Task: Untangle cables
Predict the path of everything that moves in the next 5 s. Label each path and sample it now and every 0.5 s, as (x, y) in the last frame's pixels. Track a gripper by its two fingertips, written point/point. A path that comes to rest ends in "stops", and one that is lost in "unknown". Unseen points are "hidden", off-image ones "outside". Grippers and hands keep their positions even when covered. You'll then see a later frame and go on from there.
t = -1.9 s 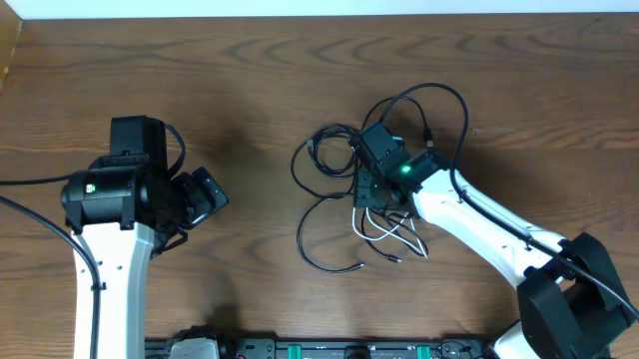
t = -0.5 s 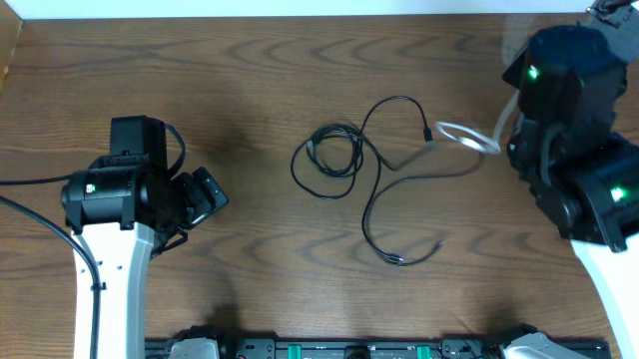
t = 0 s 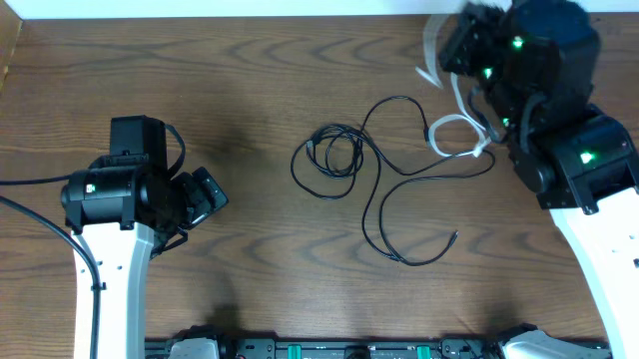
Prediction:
white cable: (451, 105) (524, 100) (552, 130) (571, 148) (569, 152) (544, 165) (539, 168) (539, 168) (536, 169) (531, 172) (521, 172)
robot's right gripper: outside outside outside outside outside (560, 100)/(605, 134) (514, 125)/(558, 155) (487, 151)/(527, 182) (487, 172)/(524, 205) (484, 179)/(517, 212) (501, 199)/(501, 199)

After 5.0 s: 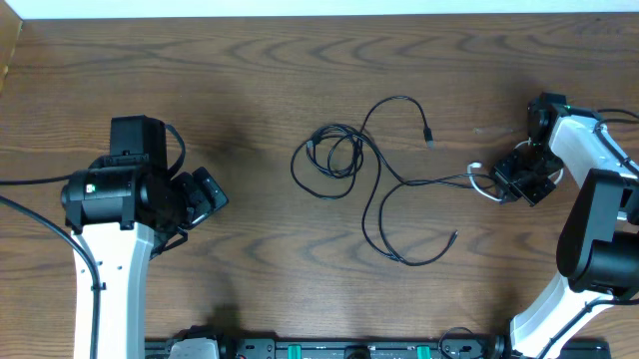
white cable: (521, 172) (527, 143) (533, 112) (500, 89) (477, 92) (455, 95) (441, 102) (427, 110) (428, 120) (426, 123) (407, 128)
long black cable: (387, 182) (390, 180) (401, 170) (401, 161) (396, 161) (389, 162) (387, 164) (384, 166) (384, 167) (383, 168) (379, 171)
robot's right gripper: (501, 199)/(501, 199) (534, 150)/(534, 150) (571, 75)/(571, 75) (525, 62)/(525, 62) (462, 53)/(462, 53) (430, 58)/(430, 58) (437, 76)/(437, 76) (398, 103)/(398, 103) (425, 99)/(425, 99) (404, 106)/(404, 106) (367, 116)/(367, 116)

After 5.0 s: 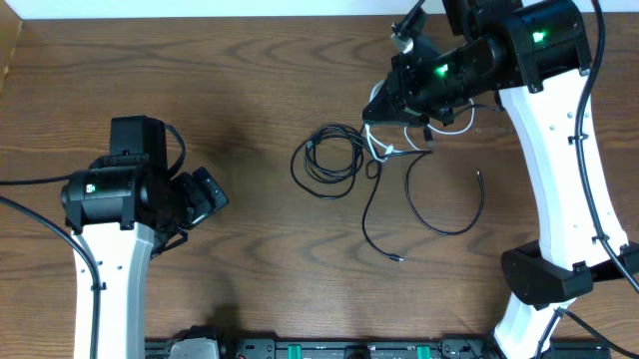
white cable: (407, 128) (411, 134) (427, 121) (487, 117) (539, 142) (536, 168) (519, 170) (518, 168) (516, 167) stops
robot's right gripper: (367, 116)/(367, 116) (361, 104)/(361, 104) (427, 80)/(427, 80) (581, 62)/(581, 62) outside (627, 159)/(635, 181) (561, 150)/(583, 183) (531, 182)/(537, 188) (578, 141)/(578, 141) (541, 146)/(576, 175) (538, 177)/(540, 179)

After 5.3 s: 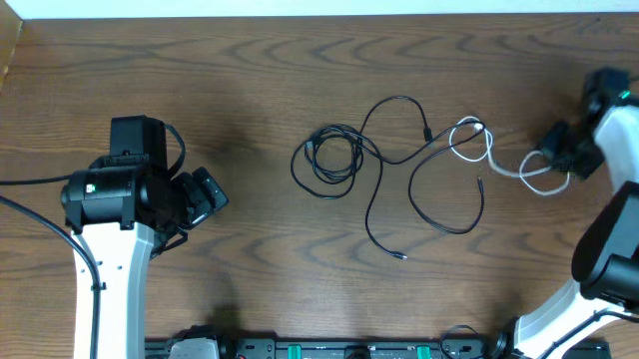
white cable: (509, 158) (546, 160) (582, 163) (610, 165) (603, 168) (596, 172) (596, 172) (596, 172) (596, 172) hidden (596, 172)
robot's right gripper: (557, 160)/(557, 160) outside outside outside (637, 126)/outside (605, 109)/(636, 156) (501, 110)/(539, 143) (427, 114)/(469, 132) (391, 134)/(435, 143) (407, 157)/(460, 163) (496, 162)/(563, 186)

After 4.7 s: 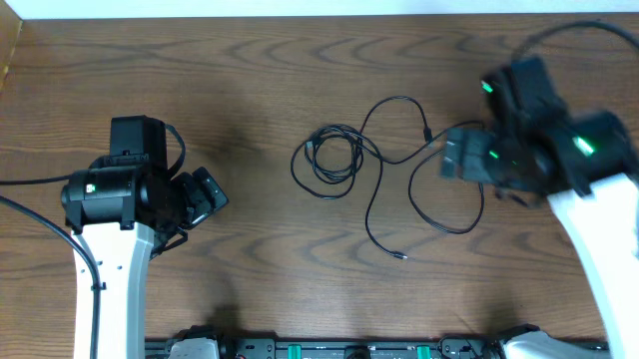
long black cable: (387, 166) (387, 166) (387, 166) (387, 166) (387, 166) (387, 166) (387, 166) (387, 166) (386, 162) (385, 155) (369, 152)
robot's left gripper: (167, 235)/(215, 201) (167, 235)/(215, 201) (167, 235)/(215, 201) (167, 235)/(215, 201) (168, 232)/(215, 197) (228, 208)/(270, 181) (242, 173)/(295, 160) (271, 148)/(319, 142) (310, 165)/(330, 161) (318, 166)/(320, 166) (313, 98)/(315, 98)
robot's right gripper: (448, 159)/(509, 170) (516, 163)/(581, 193) (609, 187)/outside (605, 188)/outside stops

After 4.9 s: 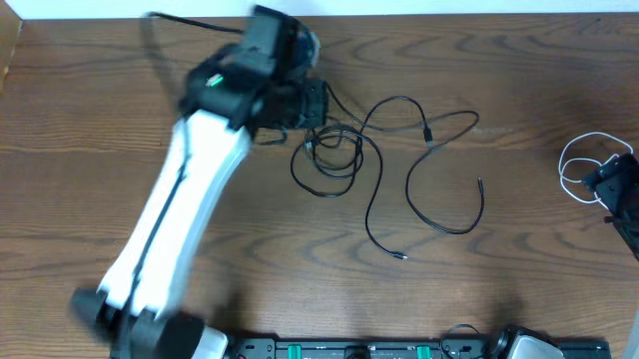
long black cable: (383, 150) (309, 160) (268, 176) (242, 184) (216, 195) (209, 193) (210, 189) stops
robot's left gripper: (318, 108)/(320, 108) (223, 93)/(225, 93) (153, 135)/(156, 134) (82, 133)/(85, 130) (0, 170)/(1, 167) (52, 191)/(67, 157) (129, 179)/(157, 147) (210, 179)/(245, 161) (282, 201)/(320, 197) (331, 215)/(366, 229) (350, 216)/(379, 239)

